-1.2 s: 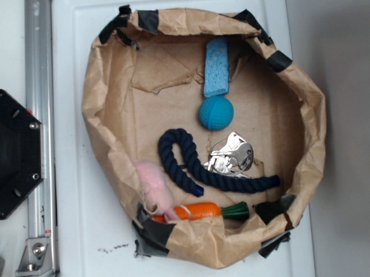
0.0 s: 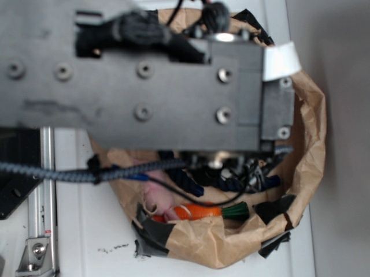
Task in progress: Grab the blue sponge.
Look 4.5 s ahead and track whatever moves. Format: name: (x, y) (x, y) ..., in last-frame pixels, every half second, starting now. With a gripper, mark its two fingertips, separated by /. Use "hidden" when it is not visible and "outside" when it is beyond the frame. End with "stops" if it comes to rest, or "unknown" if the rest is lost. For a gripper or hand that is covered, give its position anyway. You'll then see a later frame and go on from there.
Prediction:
blue sponge: hidden hidden (216, 67) (216, 67) (217, 66) (217, 68) (216, 69) (216, 71) (222, 84) (227, 96)
black robot gripper: (214, 78)/(217, 133) (219, 94)/(219, 149) (211, 72)/(223, 118) (206, 67)/(236, 95) (204, 65)/(245, 81) (203, 70)/(240, 82) (205, 70)/(230, 79) (208, 66)/(224, 76) (216, 72)/(230, 91) (221, 80)/(235, 105)

